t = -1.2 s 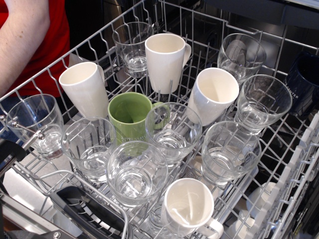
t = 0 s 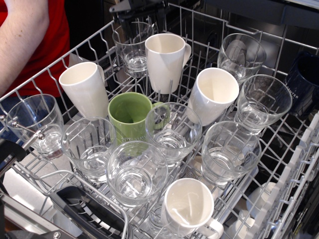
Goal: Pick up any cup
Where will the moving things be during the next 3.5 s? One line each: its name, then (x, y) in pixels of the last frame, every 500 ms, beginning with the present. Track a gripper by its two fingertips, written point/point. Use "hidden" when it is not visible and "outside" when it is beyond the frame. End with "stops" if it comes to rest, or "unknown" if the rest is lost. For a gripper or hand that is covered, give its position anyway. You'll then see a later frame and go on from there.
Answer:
white ceramic mug: (166, 62) (166, 62) (166, 62) (166, 62) (166, 62) (166, 58) (170, 39) (173, 12)
black robot gripper: (129, 34)/(160, 25) (131, 45)/(161, 37) (132, 56)/(161, 48) (139, 62)/(159, 54) (145, 63)/(156, 55) (144, 59)/(153, 51) (144, 38)/(154, 30) outside

